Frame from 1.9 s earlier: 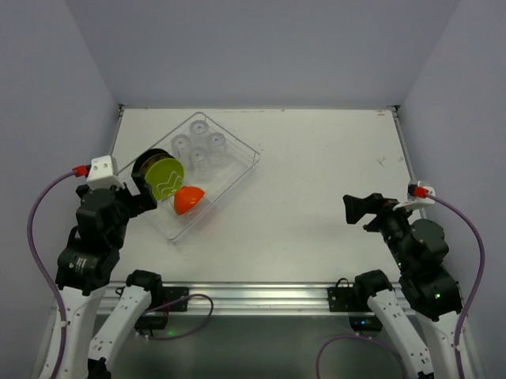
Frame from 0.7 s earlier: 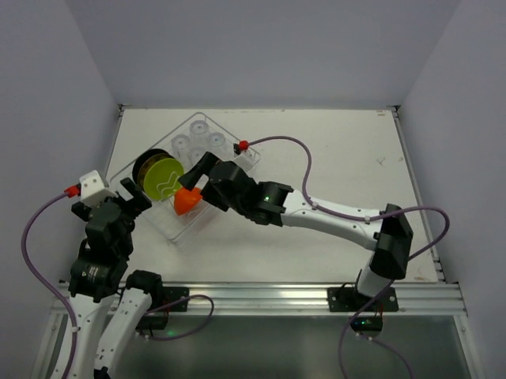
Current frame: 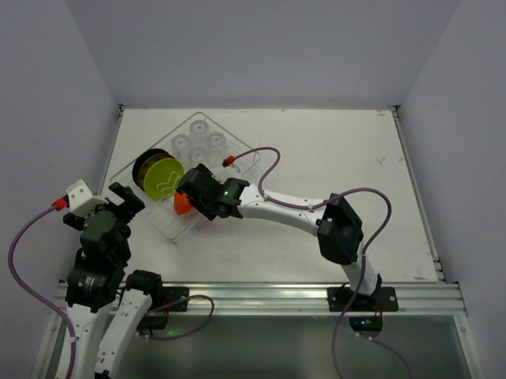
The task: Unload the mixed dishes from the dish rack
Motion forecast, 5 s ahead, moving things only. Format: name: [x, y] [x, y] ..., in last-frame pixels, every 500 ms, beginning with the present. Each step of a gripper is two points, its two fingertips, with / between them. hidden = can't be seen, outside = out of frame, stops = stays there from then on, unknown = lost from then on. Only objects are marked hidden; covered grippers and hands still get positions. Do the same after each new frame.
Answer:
robot's left gripper: [99, 207]/[127, 188] [102, 206]/[131, 188] [104, 204]/[133, 187] [106, 204]/[135, 187] stops
robot's right gripper: [182, 187]/[201, 204] [184, 181]/[201, 199] [179, 182]/[194, 201] [174, 181]/[188, 200] [171, 179]/[184, 196] [172, 183]/[181, 195] [176, 187]/[182, 196] [176, 187]/[180, 194] [176, 188]/[179, 194] [175, 189]/[177, 192] [172, 189]/[174, 190]

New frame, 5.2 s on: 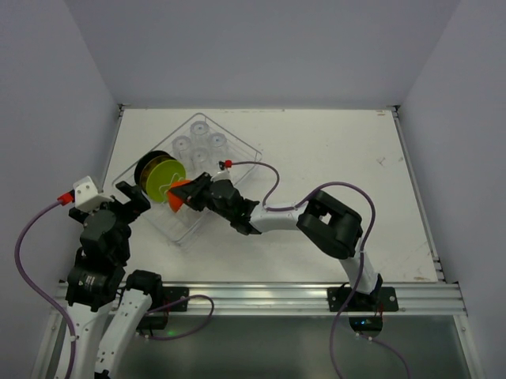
orange bowl: [181, 195] [214, 162] [307, 123] [315, 158] stops
robot's left gripper: [107, 202]/[136, 186] [105, 203]/[134, 187] [105, 203]/[134, 187] [109, 203]/[138, 188] [110, 203]/[139, 188] [118, 181]/[151, 171] [149, 171]/[177, 174] [151, 172]/[172, 177] [151, 171]/[167, 175] [155, 173]/[163, 176] [161, 175]/[164, 176]
robot's right gripper: [171, 188]/[173, 190] [177, 165]/[179, 166] [292, 112]/[295, 113] [306, 160]/[308, 159] [305, 168]/[312, 164] [305, 161]/[333, 154] [311, 193]/[338, 187] [302, 197]/[326, 188] [300, 200]/[322, 189] [297, 203]/[319, 191] [297, 204]/[319, 192]

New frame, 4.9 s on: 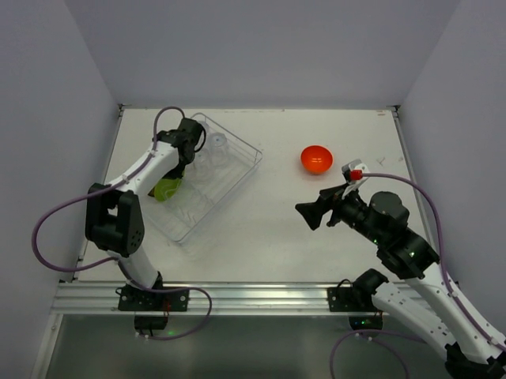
green plate: [168, 179] [170, 172] [182, 157] [209, 166] [250, 217] [252, 219] [252, 217] [277, 195] [347, 177] [370, 188] [369, 186]
robot's left gripper: [160, 175]/[163, 176] [161, 168]/[163, 169] [161, 162]/[163, 163] [192, 174]/[194, 174] [236, 224]/[237, 224] [239, 226]/[240, 226] [238, 225]/[239, 225] [213, 201]/[230, 205] [172, 198]/[196, 206] [173, 200]/[197, 209] [168, 199]/[194, 205]
robot's right gripper: [297, 204]/[319, 192] [298, 205]/[319, 192] [298, 205]/[320, 192] [288, 206]/[308, 192] [277, 208]/[293, 199] [272, 214]/[277, 211] [269, 209]/[269, 209] [293, 194]/[293, 194] [364, 181]/[364, 181] [378, 200]/[378, 200] [377, 190]/[379, 201]

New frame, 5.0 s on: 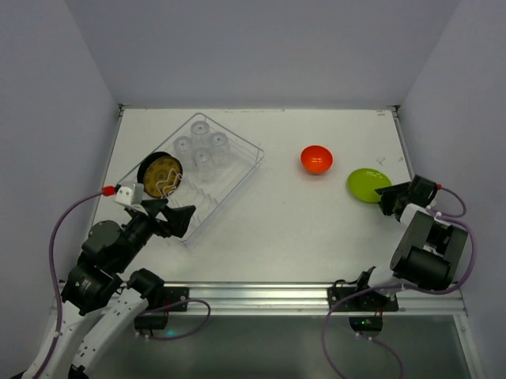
robot's left gripper: [169, 200]/[194, 206] [152, 188]/[183, 185] [142, 153]/[173, 158] [150, 153]/[167, 159] [148, 162]/[160, 167] [150, 166]/[160, 171] [153, 165]/[161, 168] [152, 164]/[161, 168] [150, 168]/[158, 172] [156, 168]/[159, 170] [159, 167]/[159, 167]
robot's right gripper: [377, 191]/[379, 200] [383, 180]/[391, 203] [329, 171]/[348, 182] [325, 172]/[344, 180] [325, 173]/[344, 180] [324, 173]/[342, 180] stops

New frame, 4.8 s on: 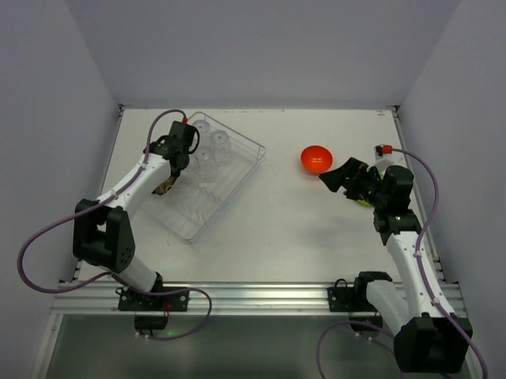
yellow patterned plate: [164, 174] [165, 165] [184, 165] [222, 184] [233, 200] [240, 211] [259, 194] [326, 185] [370, 179] [373, 180] [371, 185]
robot's left gripper: [160, 168]/[160, 168] [156, 165]/[156, 165] [165, 165]/[165, 165] [207, 192]/[207, 192] [226, 214]/[226, 214] [225, 218]/[225, 218] [208, 202]/[223, 208] [160, 193]/[187, 196] stops
robot's right gripper: [322, 175]/[339, 181] [322, 174]/[340, 180] [320, 175]/[337, 180] [303, 187]/[316, 187] [263, 204]/[276, 199] [261, 207]/[263, 207] [278, 196]/[279, 196] [388, 178]/[389, 179] [377, 194]/[377, 194] [382, 192]/[382, 193] [380, 194]/[381, 200]

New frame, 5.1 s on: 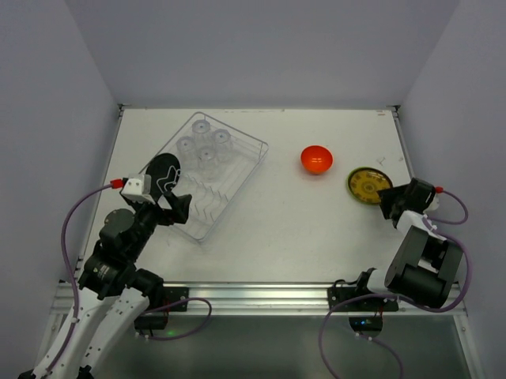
black plate: [163, 174] [163, 174] [163, 174] [163, 174] [163, 174] [163, 174] [163, 174] [163, 172] [166, 161] [194, 182] [218, 203]
robot's left gripper: [162, 193]/[190, 195] [160, 193]/[188, 194] [155, 190]/[185, 189] [141, 158]/[170, 162] [149, 159]/[163, 163] [152, 161]/[159, 164] [152, 162]/[156, 163] [155, 164]/[157, 164] [151, 154]/[152, 154] [170, 161]/[171, 162] [205, 204]/[206, 204]
robot's right gripper: [379, 192]/[382, 204] [372, 188]/[381, 210] [338, 168]/[356, 179] [321, 175]/[339, 182] [320, 176]/[337, 182] [320, 177]/[337, 182] [320, 176]/[338, 182] [320, 177]/[338, 182] [320, 177]/[337, 182] [317, 178]/[333, 184] [295, 192]/[308, 194]

